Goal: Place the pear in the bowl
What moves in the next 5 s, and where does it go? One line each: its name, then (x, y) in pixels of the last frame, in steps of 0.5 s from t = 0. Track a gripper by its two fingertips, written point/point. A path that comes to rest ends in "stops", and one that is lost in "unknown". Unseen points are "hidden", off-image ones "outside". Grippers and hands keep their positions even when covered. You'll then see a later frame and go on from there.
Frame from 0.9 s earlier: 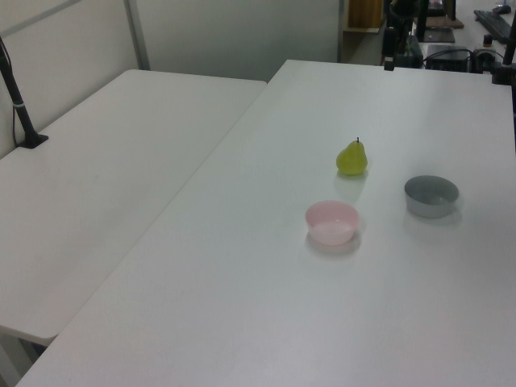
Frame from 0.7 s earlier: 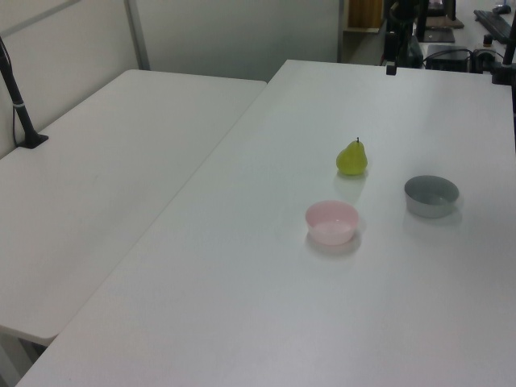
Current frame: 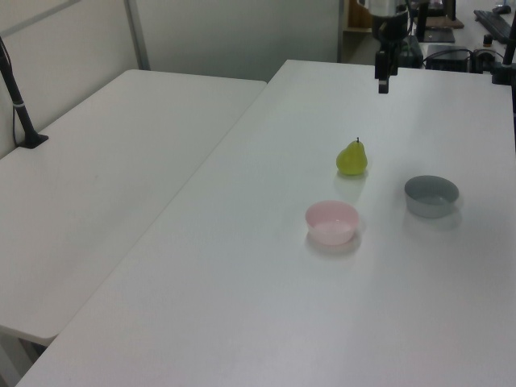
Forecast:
green pear: (352, 160) (352, 160) (352, 160) (352, 160) (351, 160) (350, 117) (342, 118) (331, 180) (330, 198) (328, 215) (328, 219)
gripper: (393, 76)/(384, 92) (371, 109)/(364, 127) (362, 139)/(357, 159) (358, 154)/(354, 174) (357, 157)/(354, 173) (351, 123)/(348, 139) (344, 115)/(343, 132) (335, 176)/(336, 197) (333, 193)/(334, 215) (330, 207)/(331, 228) (327, 199)/(329, 228)

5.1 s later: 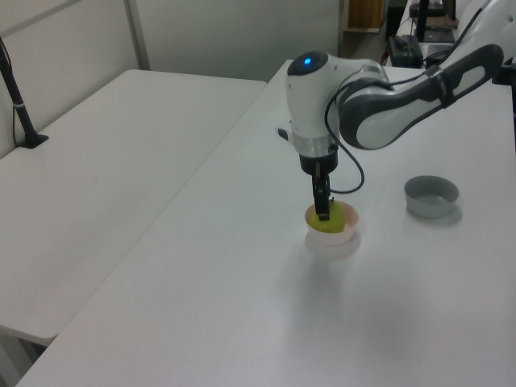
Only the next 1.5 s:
gripper: (325, 194)/(326, 222) (324, 146)/(321, 171) (350, 96)/(343, 115) (369, 72)/(361, 88)

